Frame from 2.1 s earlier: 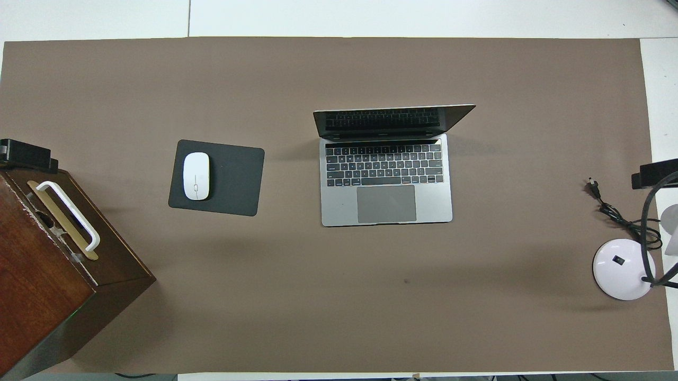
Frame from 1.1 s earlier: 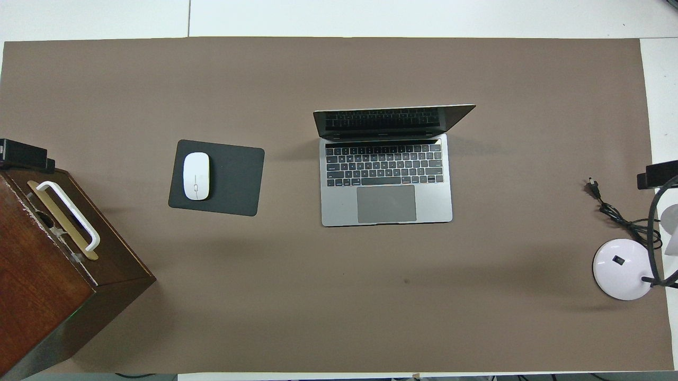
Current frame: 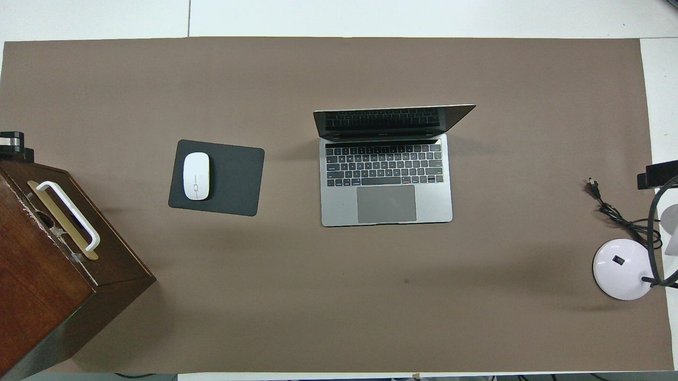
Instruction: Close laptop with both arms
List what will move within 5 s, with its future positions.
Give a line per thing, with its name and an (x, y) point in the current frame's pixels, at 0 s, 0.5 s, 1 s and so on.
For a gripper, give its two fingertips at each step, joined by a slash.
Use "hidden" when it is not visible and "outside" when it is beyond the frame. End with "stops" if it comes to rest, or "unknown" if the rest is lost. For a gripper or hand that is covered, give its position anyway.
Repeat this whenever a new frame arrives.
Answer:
robot's left gripper: (27, 155)/(22, 155) (21, 155)/(21, 155) (34, 144)/(34, 145) (72, 141)/(71, 141) (122, 146)/(121, 146) (190, 162)/(189, 162) (244, 187)/(244, 187) (283, 204)/(283, 204) (310, 209)/(310, 208) (322, 210)/(322, 210) (326, 207)/(326, 207)
robot's right gripper: outside/(643, 181) outside/(643, 181) outside/(643, 180) outside/(644, 179) outside/(644, 179) outside/(648, 179) outside/(662, 165) outside (643, 89)/(643, 89) (545, 73)/(545, 73) (483, 79)/(482, 79)

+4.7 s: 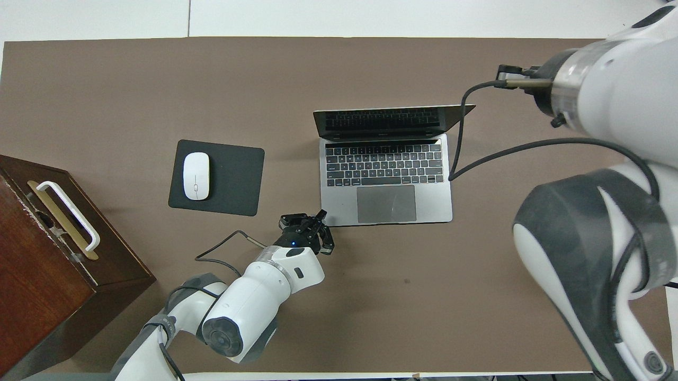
robot's right gripper: (518, 76)/(518, 76) (476, 73)/(476, 73) (439, 55)/(439, 55) (408, 50)/(407, 50) (401, 46)/(400, 46) (406, 47)/(406, 47) (408, 68)/(408, 68) (399, 86)/(398, 86) (399, 87)/(398, 87) (394, 93)/(394, 93) (396, 107)/(396, 107)

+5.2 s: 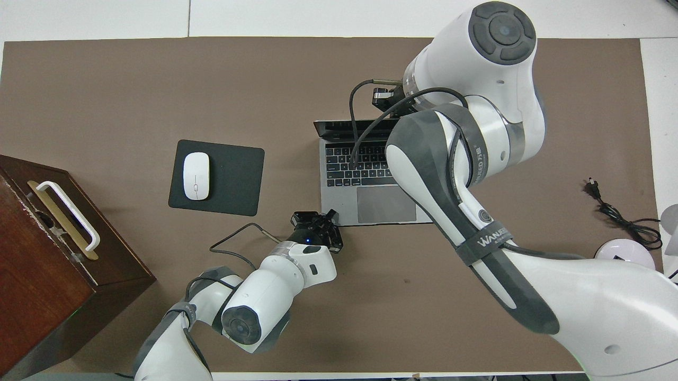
robot's right gripper: (394, 112)/(394, 112) (393, 124)/(393, 124) (400, 143)/(399, 143) (403, 154)/(403, 154) (402, 159)/(402, 159) (401, 161)/(401, 161) (399, 162)/(399, 162) (398, 164)/(397, 164) (397, 164)/(396, 164) (396, 164)/(396, 164) (403, 163)/(403, 163)

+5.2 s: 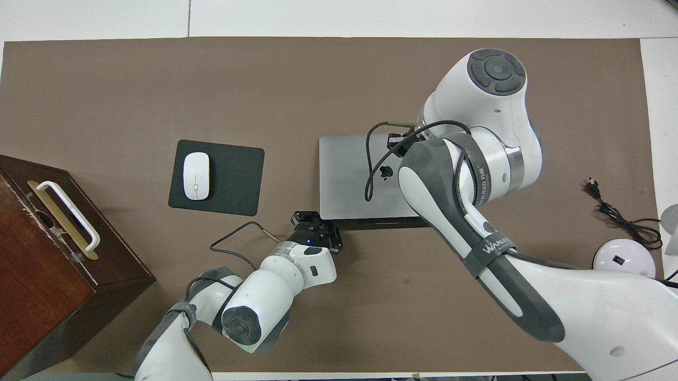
robot's left gripper: (333, 211)/(333, 211) (333, 211)/(332, 211) (327, 214)/(327, 214) (324, 219)/(323, 219) (313, 227)/(313, 227) (275, 218)/(275, 218) (225, 202)/(225, 202) (132, 187)/(131, 187) (80, 184)/(75, 184) (61, 186)/(8, 182) (37, 193)/outside
robot's right gripper: (407, 159)/(407, 159) (460, 124)/(459, 124) (553, 104)/(520, 107) (658, 94)/(594, 98) outside/(637, 110) outside/(649, 124) outside/(631, 134) outside/(616, 147) (672, 162)/(610, 165) (669, 168)/(608, 171) (666, 171)/(605, 173)

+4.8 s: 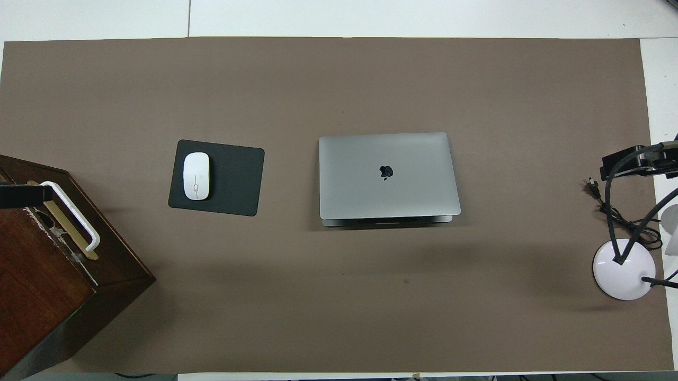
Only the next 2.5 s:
robot's left gripper: (43, 192)/outside (42, 183)/outside (63, 177)/(6, 182) (57, 162)/(0, 168) (52, 152)/outside (54, 154)/outside

